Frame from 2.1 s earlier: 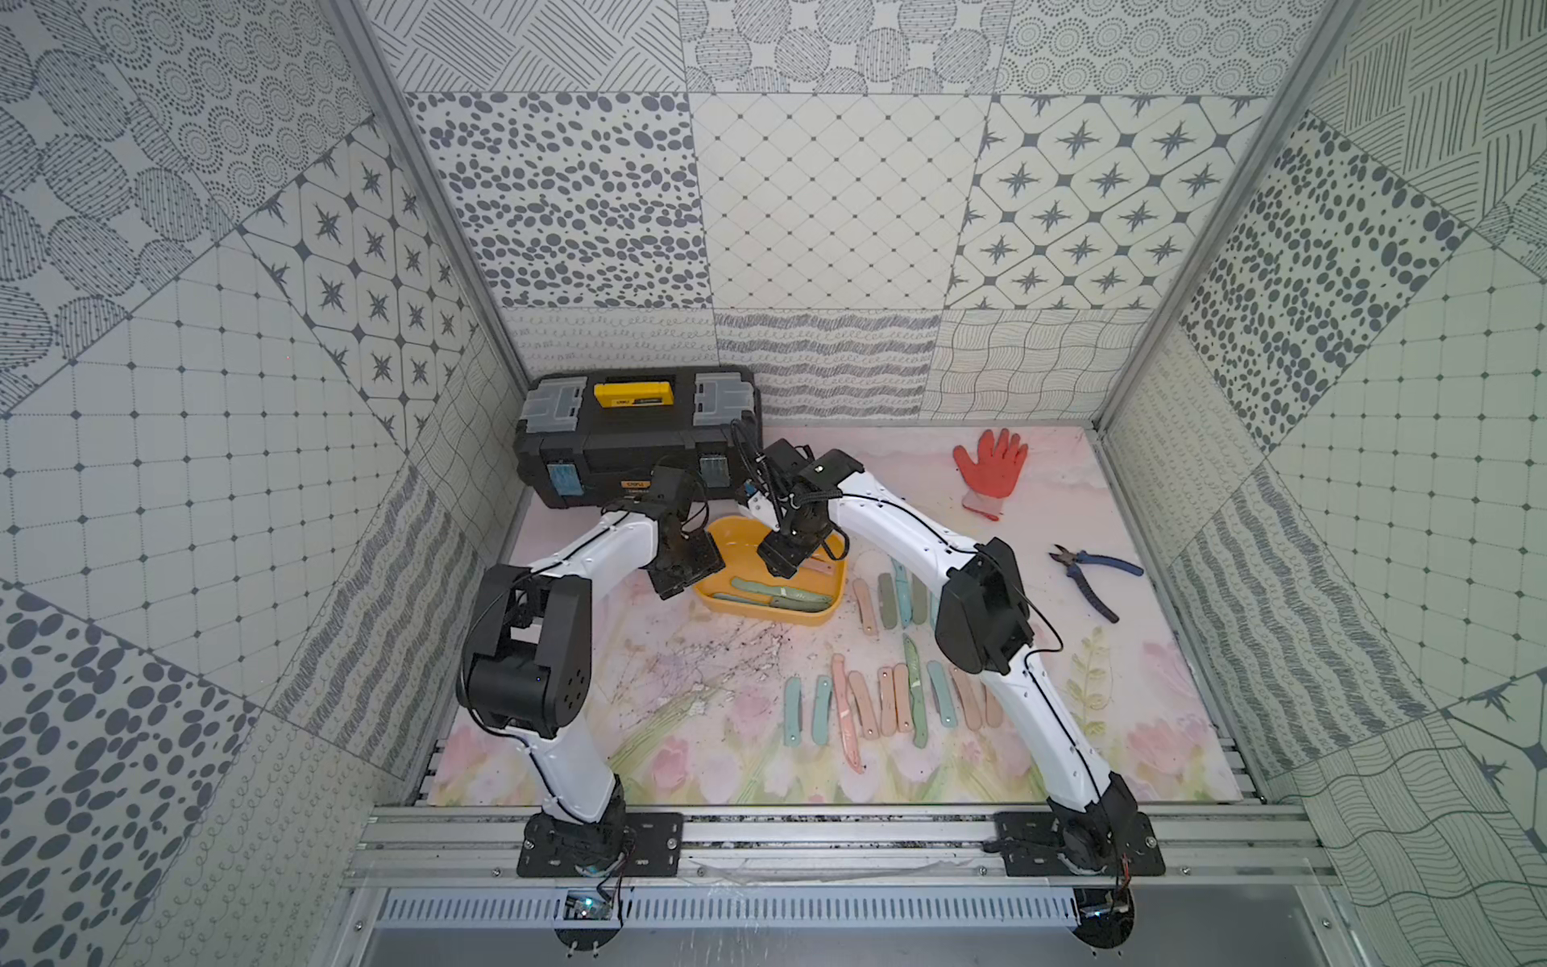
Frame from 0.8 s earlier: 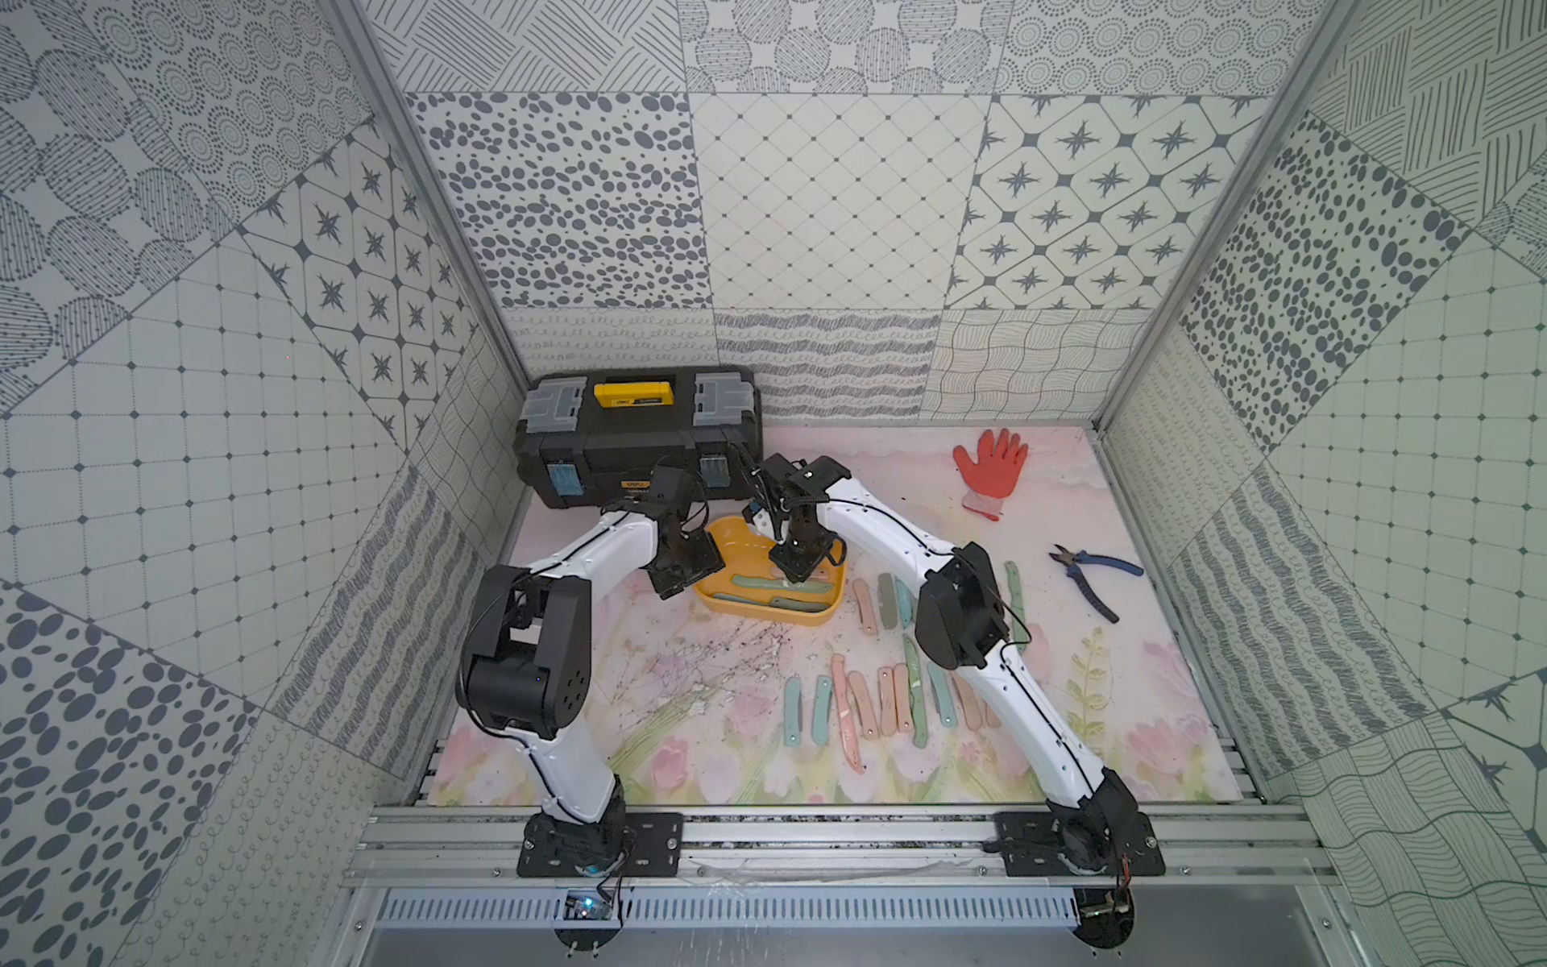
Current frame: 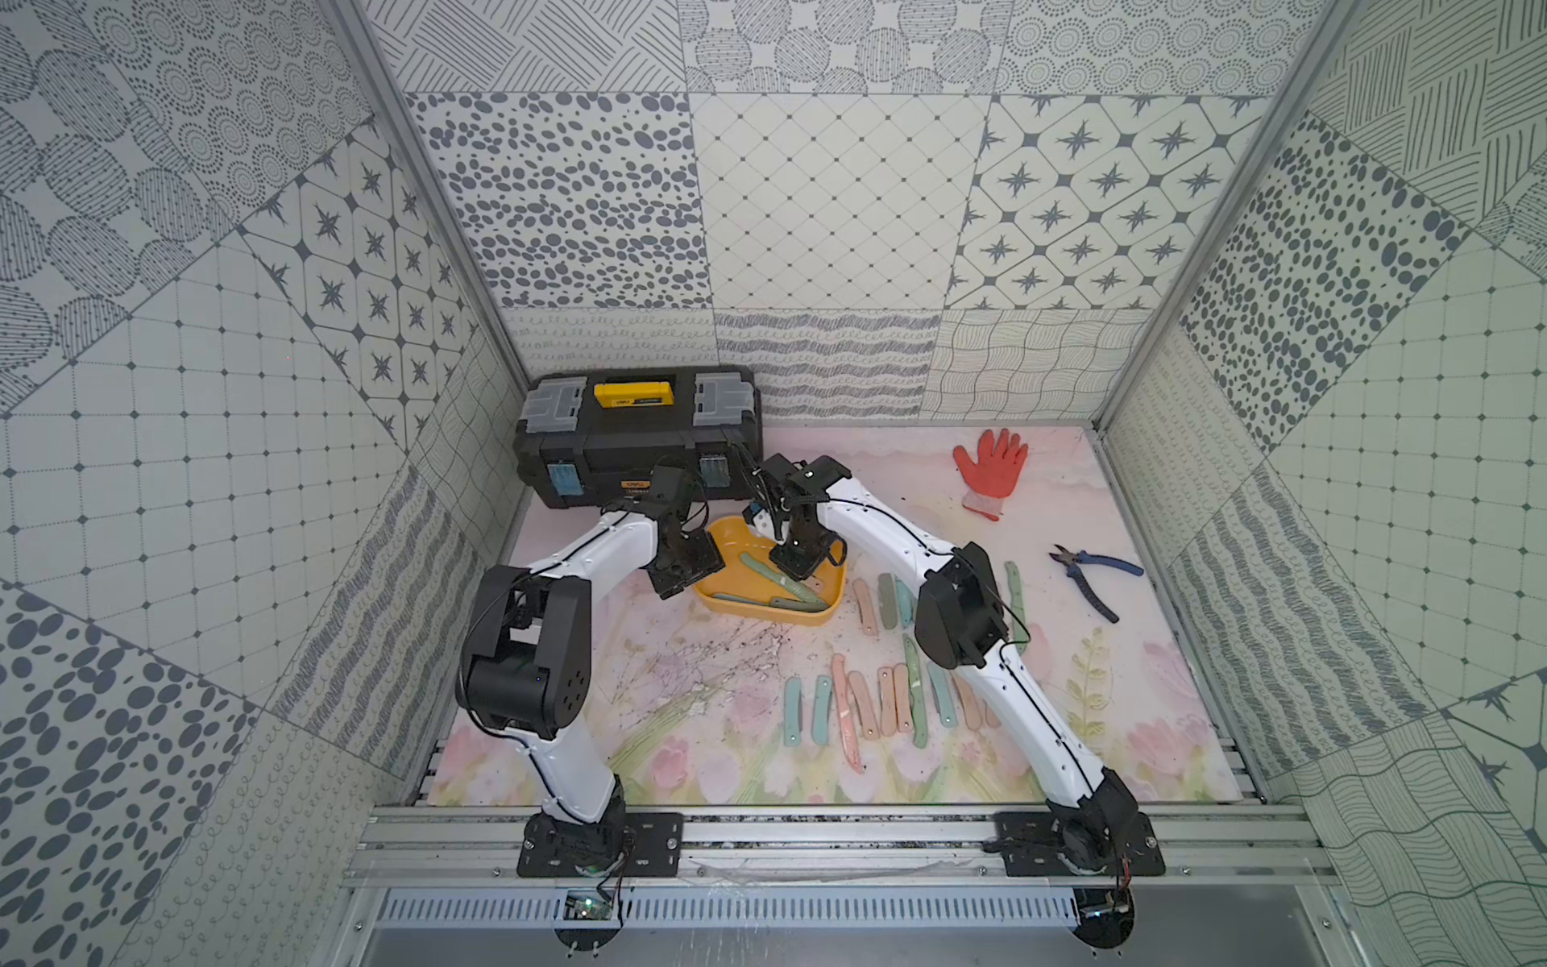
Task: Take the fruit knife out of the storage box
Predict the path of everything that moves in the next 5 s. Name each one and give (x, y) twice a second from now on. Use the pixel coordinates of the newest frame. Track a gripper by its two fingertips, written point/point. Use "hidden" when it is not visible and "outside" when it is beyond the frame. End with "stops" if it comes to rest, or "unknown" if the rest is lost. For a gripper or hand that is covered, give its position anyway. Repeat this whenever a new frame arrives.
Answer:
robot's right gripper: (794, 578)/(801, 570) (789, 562)/(795, 555) (778, 558)/(792, 542) (752, 586)/(766, 569) (757, 593)/(774, 574) (761, 586)/(769, 576) (760, 582)/(766, 575) (755, 557)/(762, 549) (774, 558)/(792, 540) (791, 586)/(811, 564) (791, 584)/(809, 565)

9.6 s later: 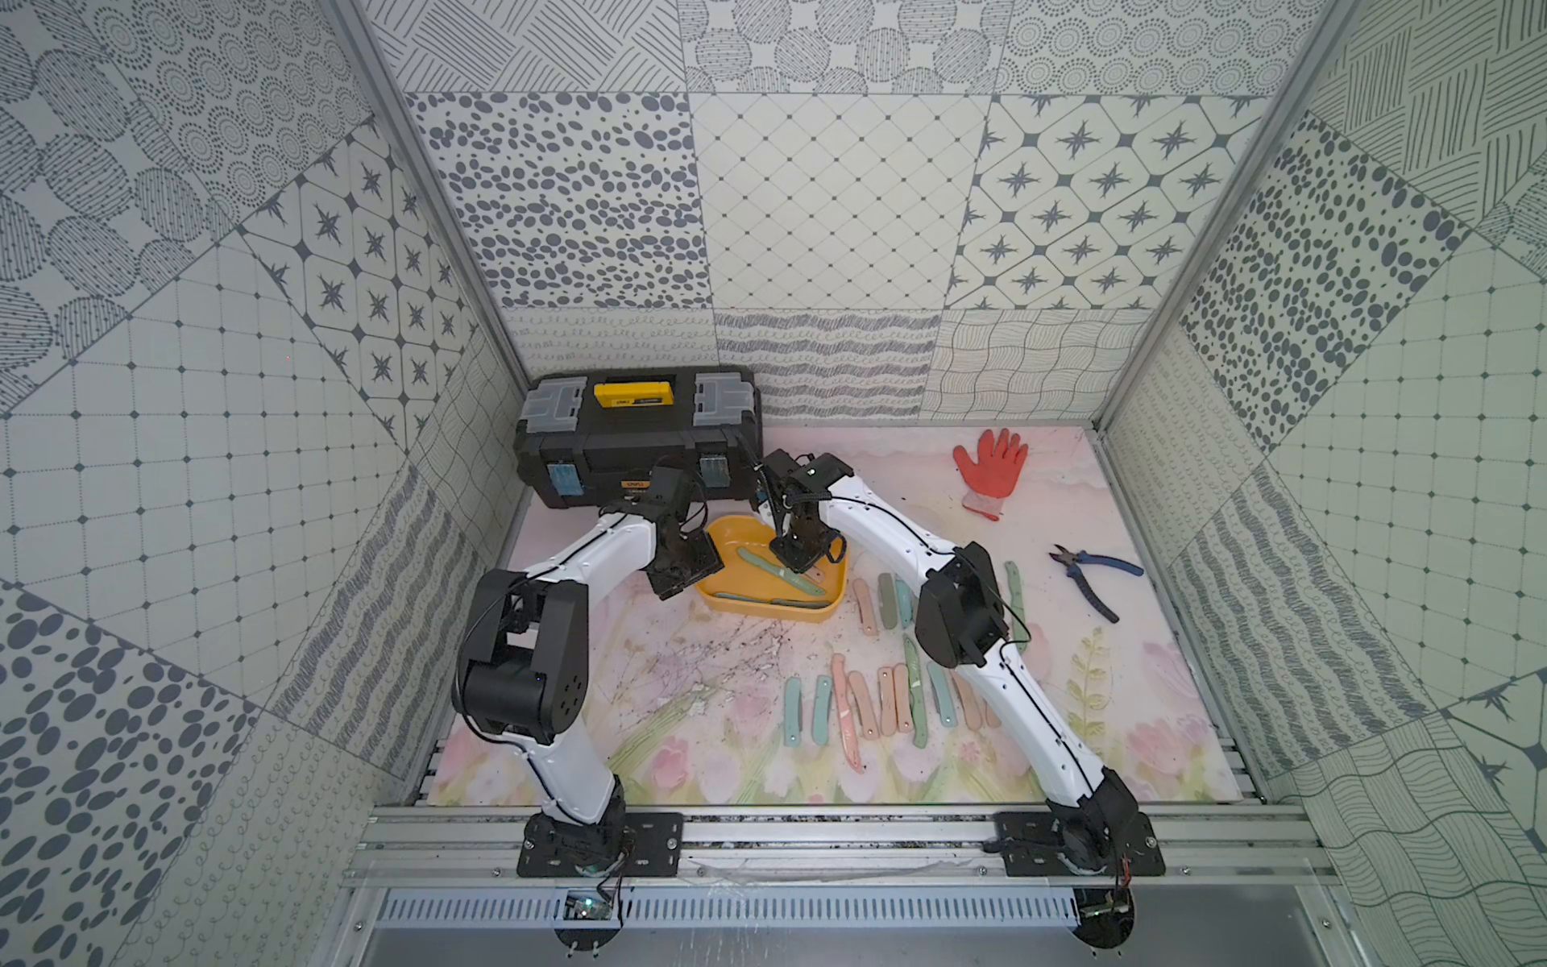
pink folding fruit knife: (807, 568) (807, 569) (807, 570) (807, 571) (807, 560) (823, 543) (885, 569) (952, 636) (996, 696) (1013, 715) (1018, 711)
robot's right gripper: (796, 568)/(803, 562) (790, 574)/(808, 558) (795, 573)/(811, 558) (796, 571)/(804, 564) (793, 561)/(801, 554) (797, 529)/(806, 522) (871, 557)/(882, 552) (952, 625)/(965, 623) (987, 714)/(1000, 715) (1013, 716)/(1028, 718) (1013, 710)/(1033, 713)

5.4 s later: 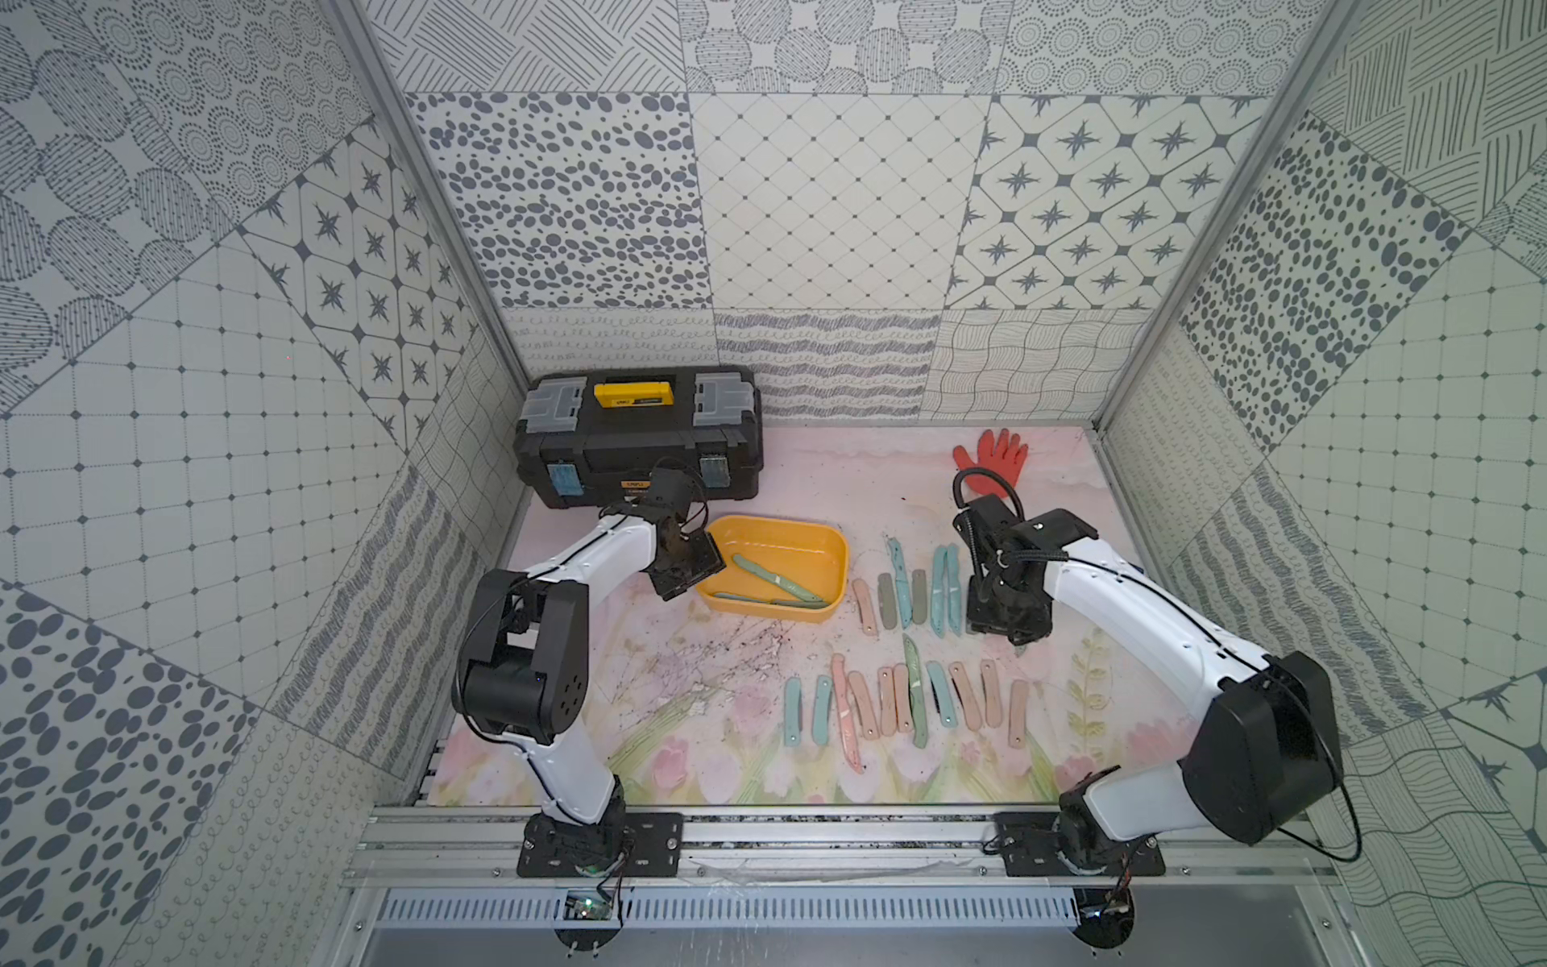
robot's right gripper: (986, 628)/(1014, 632) (874, 538)/(904, 533) (767, 525)/(798, 505) (744, 576)/(770, 551) (750, 593)/(775, 567) (750, 594)/(768, 576) (766, 578)/(771, 574) stops

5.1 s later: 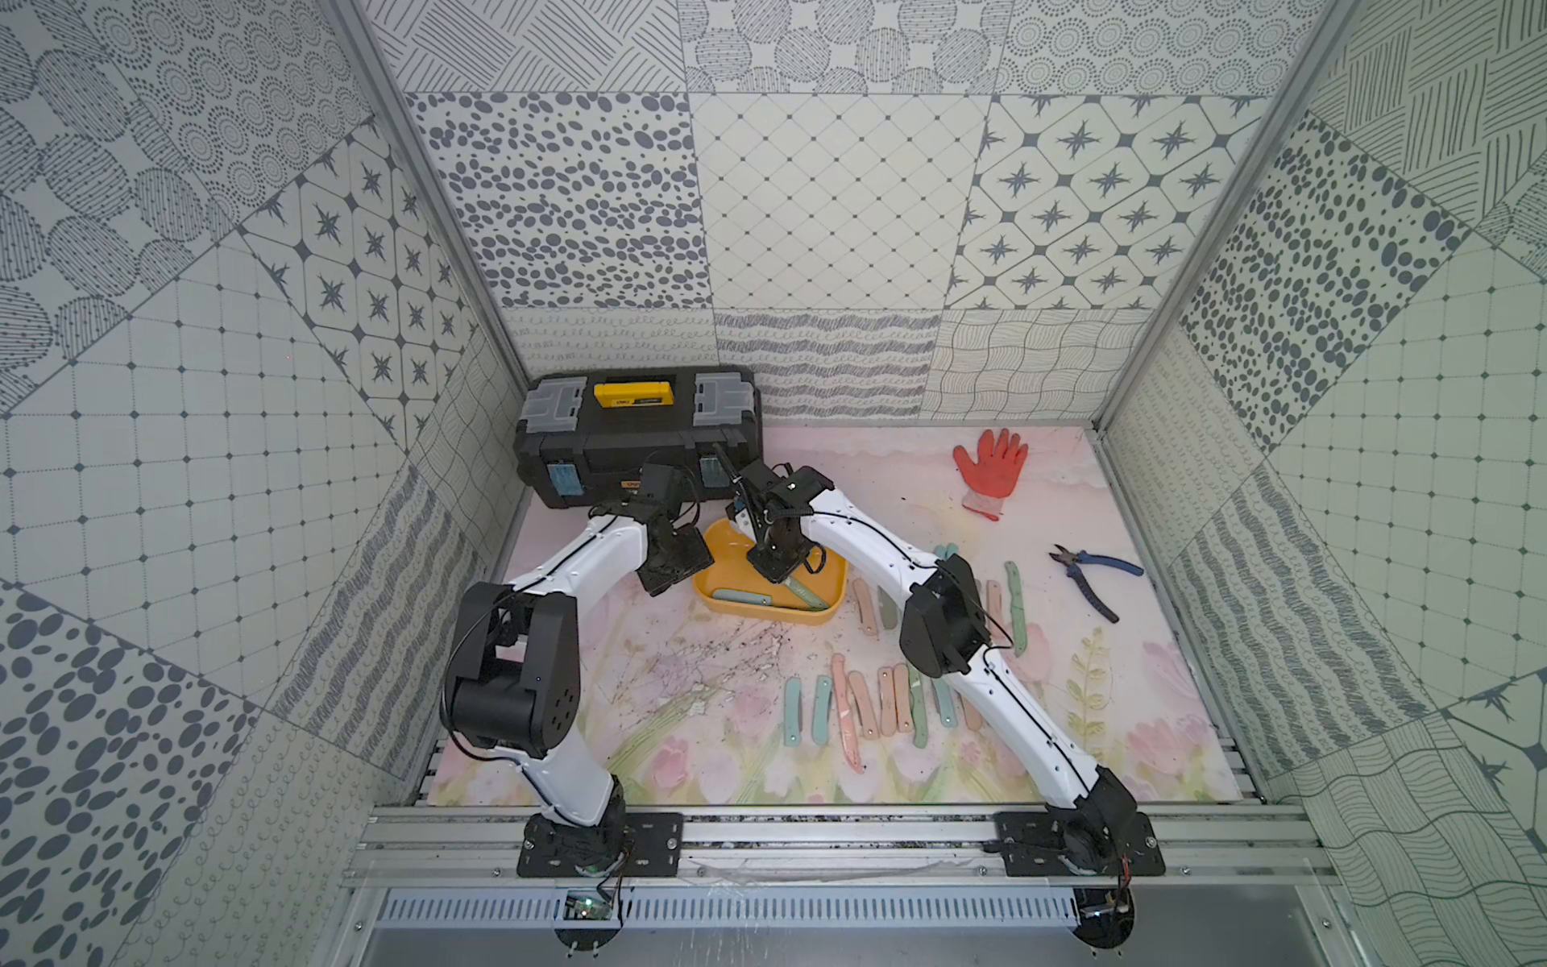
long pale green fruit knife: (788, 583) (795, 563) (803, 544) (863, 541) (979, 576) (1031, 614) (1038, 627) (1039, 626) (1039, 626) hidden hidden
robot's right gripper: (770, 578)/(780, 569) (773, 571)/(779, 565) (769, 540)/(775, 534) (841, 513)/(848, 509) (977, 565)/(986, 565) (1031, 603)/(1040, 604) (1033, 613)/(1042, 614) (1025, 605)/(1060, 609) (954, 504)/(996, 497) (777, 514)/(805, 491) (775, 555)/(802, 532)

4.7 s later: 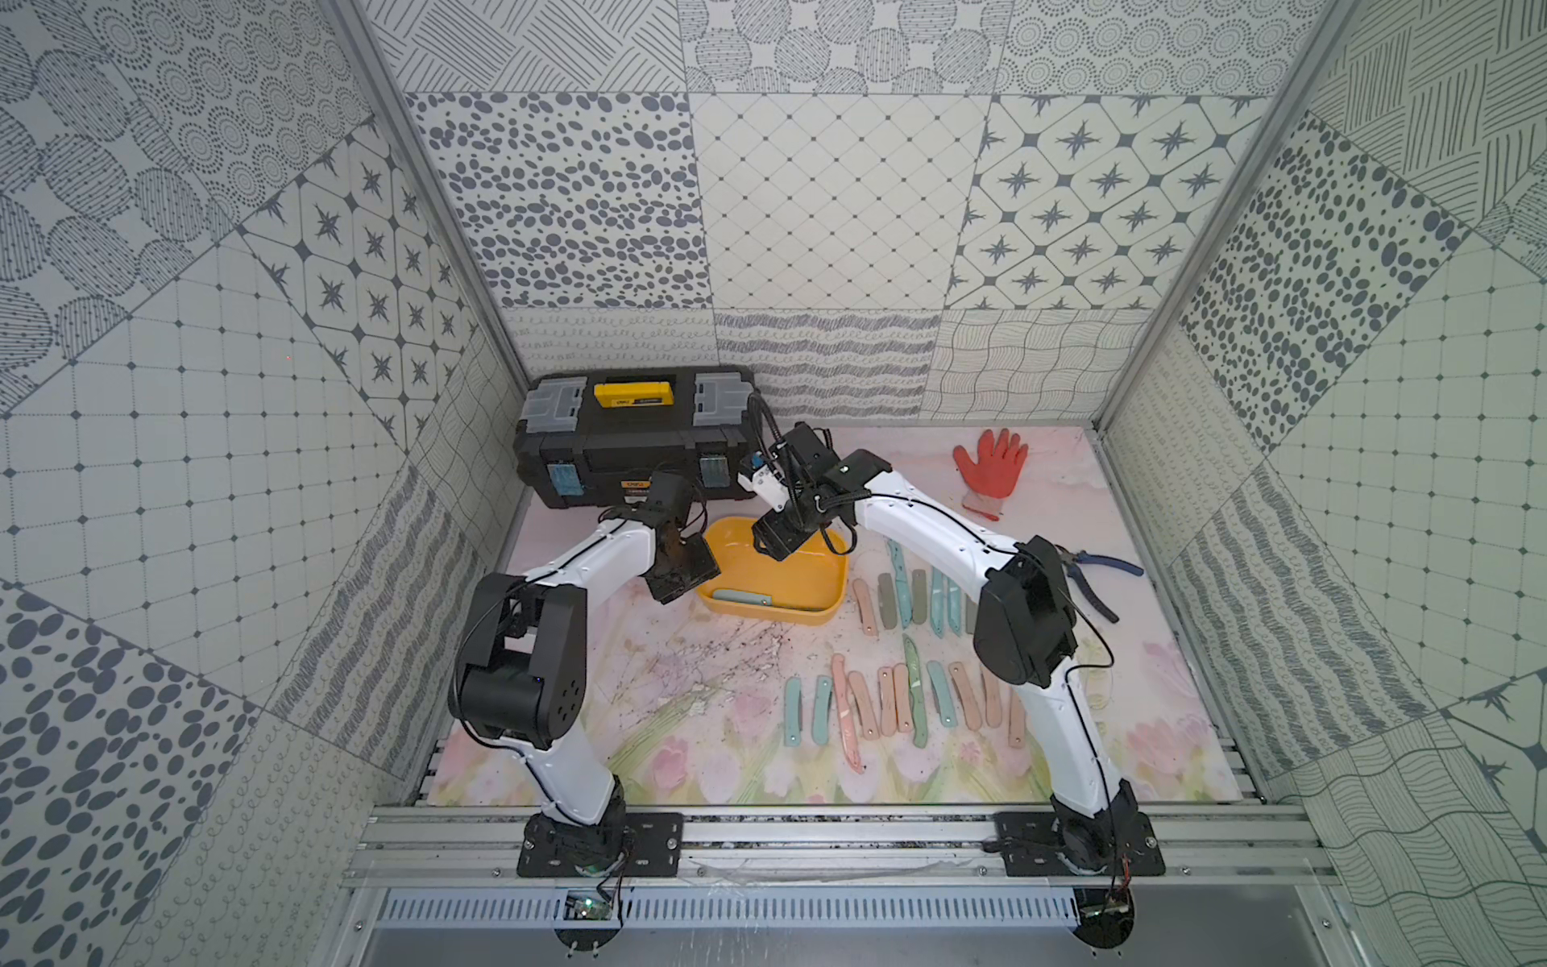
robot's right gripper: (759, 546)/(786, 523) (777, 558)/(804, 536) (763, 596)/(774, 587) (735, 606)/(740, 602) (734, 584)/(741, 579) (789, 556)/(799, 552) (746, 584)/(752, 581) (719, 583)/(724, 580) (753, 563)/(761, 560) (742, 574)/(764, 561) (716, 547)/(743, 526)

